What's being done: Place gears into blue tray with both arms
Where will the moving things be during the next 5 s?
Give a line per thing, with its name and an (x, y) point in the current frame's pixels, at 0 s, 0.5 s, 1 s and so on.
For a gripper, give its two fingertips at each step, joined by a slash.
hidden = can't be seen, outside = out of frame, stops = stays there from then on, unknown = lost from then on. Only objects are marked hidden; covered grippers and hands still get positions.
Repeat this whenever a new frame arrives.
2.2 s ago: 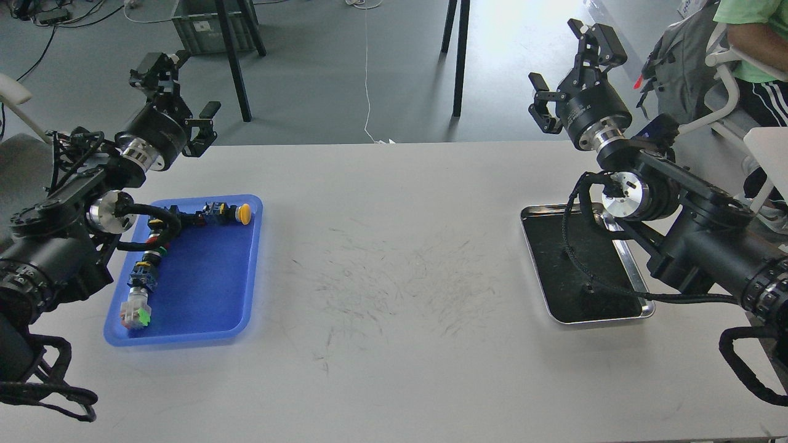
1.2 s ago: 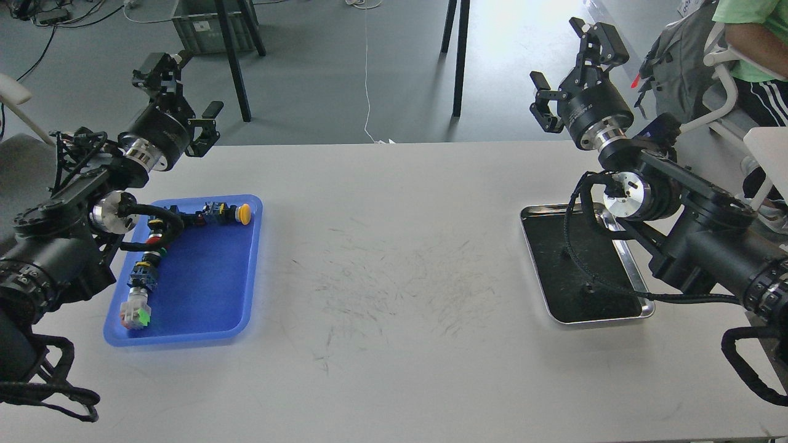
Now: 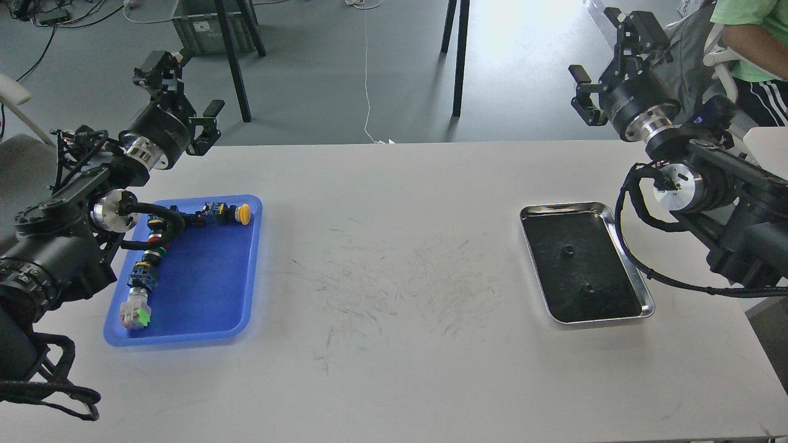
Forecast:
small black gear: (568, 251) (568, 251) (568, 251) (568, 251) (568, 251) (568, 251) (568, 251) (568, 251) (568, 250) (526, 218) (445, 191)
robot's left gripper: (189, 54)/(219, 100) (198, 54)/(227, 101) (195, 55)/(224, 101) (199, 56)/(229, 102) (199, 56)/(229, 102) (194, 55)/(224, 101) (192, 57)/(223, 103) (192, 59)/(222, 105) (192, 60)/(222, 106) (187, 59)/(217, 105) (159, 51)/(191, 98)
robot's right gripper: (610, 11)/(576, 64) outside/(608, 53) (582, 51)/(586, 93) (568, 176)/(602, 178) (592, 242)/(628, 220) (569, 253)/(598, 224) (567, 260)/(591, 234) (562, 261)/(576, 244) (570, 256)/(575, 249) (554, 227)/(554, 227) (438, 179)/(438, 178)

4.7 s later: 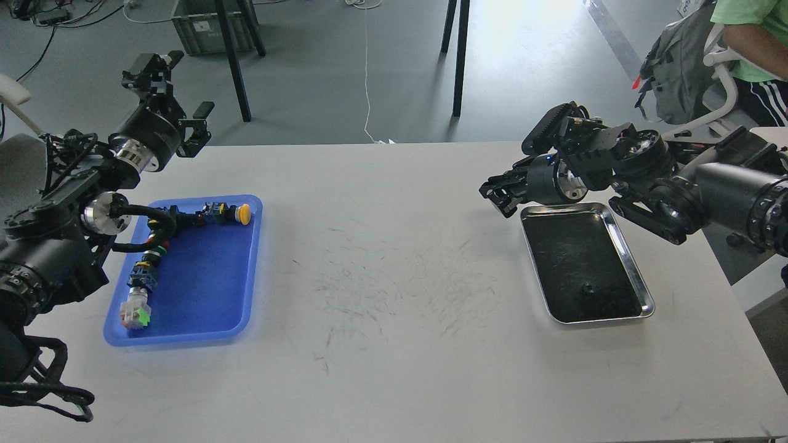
small black gear: (485, 190) (406, 193) (372, 218) (355, 250) (353, 272) (350, 279) (347, 287) stops
robot's left gripper: (176, 56)/(207, 102) (151, 50)/(184, 97) (139, 53)/(173, 100) (132, 53)/(166, 100) (133, 54)/(167, 101) (125, 58)/(160, 104) (158, 86)/(182, 131) (140, 62)/(175, 107) (130, 70)/(168, 115) (119, 72)/(162, 115) (143, 80)/(178, 124)
robot's right gripper: (489, 191)/(489, 191) (390, 195)/(391, 194) (381, 217)/(382, 216) (355, 250)/(355, 249) (361, 289)/(366, 276) (358, 293)/(369, 266) (343, 244)/(368, 213) (326, 151)/(359, 131) (351, 67)/(386, 71) (437, 4)/(461, 33) (448, 1)/(469, 32)

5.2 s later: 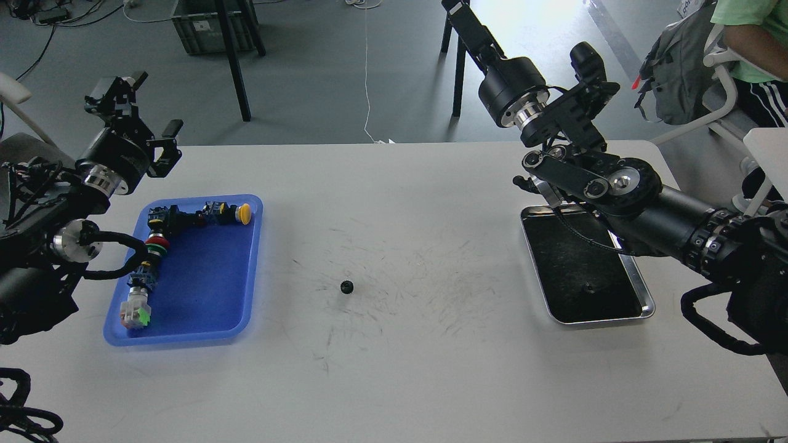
robot's left gripper: (141, 76)/(177, 120) (129, 60)/(171, 103) (160, 57)/(184, 103) (207, 72)/(217, 118) (267, 101)/(254, 139) (344, 162)/(315, 179) (373, 221)/(341, 218) (377, 280)/(348, 259) (395, 290)/(369, 261) (378, 289)/(353, 258) (381, 288)/(355, 259)
robot's right gripper: (448, 1)/(470, 32) (450, 0)/(471, 31) outside/(491, 31) (525, 2)/(530, 45) (542, 12)/(543, 55) (566, 22)/(562, 66) (590, 51)/(579, 95) (597, 66)/(584, 109) (615, 76)/(597, 119) stops

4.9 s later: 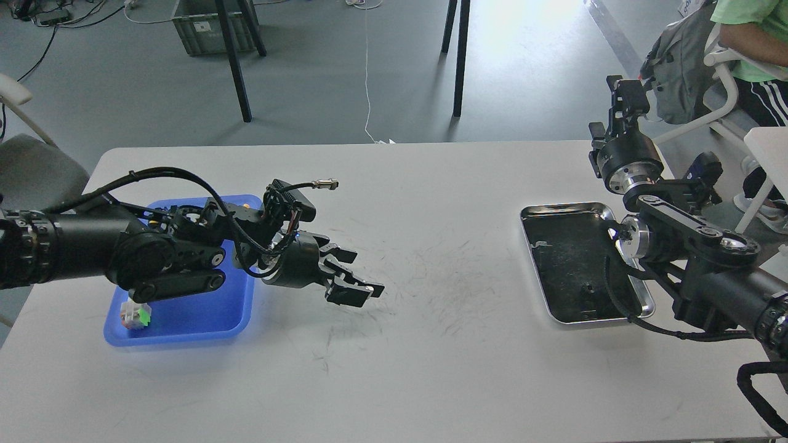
small black gear: hidden hidden (347, 287) (347, 287) (347, 287) (345, 284) (379, 260) (417, 234) (443, 217) (432, 218) (325, 222)
robot's left gripper: (382, 288)/(356, 259) (373, 294)/(353, 265) (363, 295)/(346, 269) (355, 301)/(340, 278) (349, 297)/(340, 285) (343, 292)/(338, 284) (352, 267)/(349, 263) (419, 236)/(416, 230) (473, 228)/(469, 222) (441, 220)/(438, 214) (327, 222)/(323, 217)
robot's right gripper: (613, 79)/(596, 121) (612, 79)/(595, 122) (610, 80)/(593, 123) (609, 80)/(592, 123) (609, 81)/(593, 123) (609, 83)/(593, 125) (610, 83)/(594, 125) (613, 69)/(596, 112) (622, 55)/(605, 99) (628, 54)/(611, 98) (629, 53)/(612, 98)

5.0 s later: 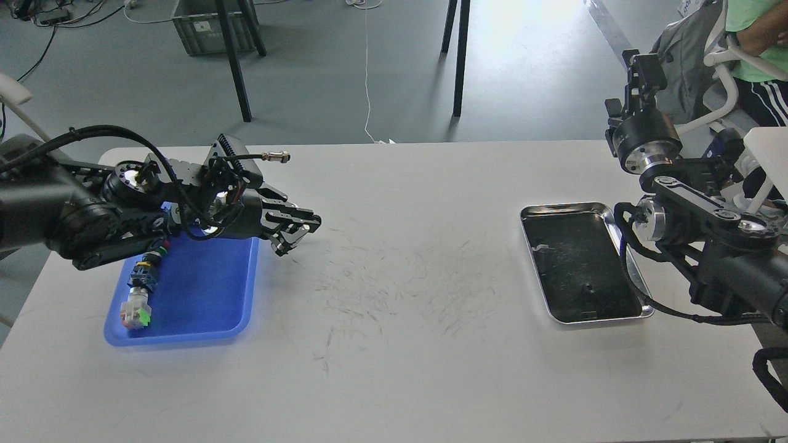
small black gear: (315, 223) (229, 220) (211, 234) (195, 247) (202, 265) stops
robot's left gripper: (318, 224)/(315, 219) (231, 224)/(227, 219) (200, 247)/(195, 242) (198, 249)/(189, 240) (203, 221)/(185, 210) (190, 109)/(164, 133) (227, 85)/(216, 124) (250, 71)/(249, 116) (266, 62)/(267, 107) (258, 60)/(260, 105) (245, 62)/(249, 107)
robot's right gripper: (629, 53)/(612, 98) (627, 54)/(610, 99) (627, 55)/(610, 100) (627, 55)/(610, 99) (622, 55)/(606, 99) (638, 27)/(621, 74) (636, 17)/(630, 64) (588, 100)/(603, 133) (563, 192)/(596, 193) (581, 267)/(611, 240) (599, 289)/(622, 259)

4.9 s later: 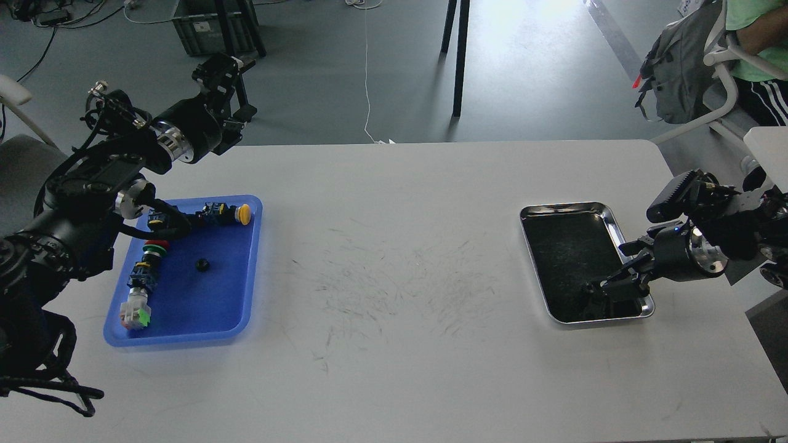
small black gear: (587, 289) (587, 289) (587, 289) (587, 289) (586, 288) (583, 275) (517, 189) (402, 159) (347, 203) (348, 260) (339, 294)
robot's left gripper: (247, 62)/(251, 107) (240, 67)/(245, 111) (235, 70)/(239, 115) (236, 71)/(240, 115) (234, 71)/(238, 115) (234, 71)/(238, 115) (228, 67)/(233, 112) (200, 54)/(210, 101) (183, 47)/(196, 94) (151, 34)/(168, 83) (122, 19)/(149, 70)
robot's right gripper: (597, 287)/(622, 257) (590, 296)/(607, 268) (581, 306)/(592, 287) (582, 300)/(593, 282) (582, 294)/(587, 287) (584, 283)/(584, 283) (526, 188)/(527, 187) (398, 158)/(398, 157) (341, 205)/(341, 204) (344, 257)/(344, 256) (334, 294)/(334, 294)

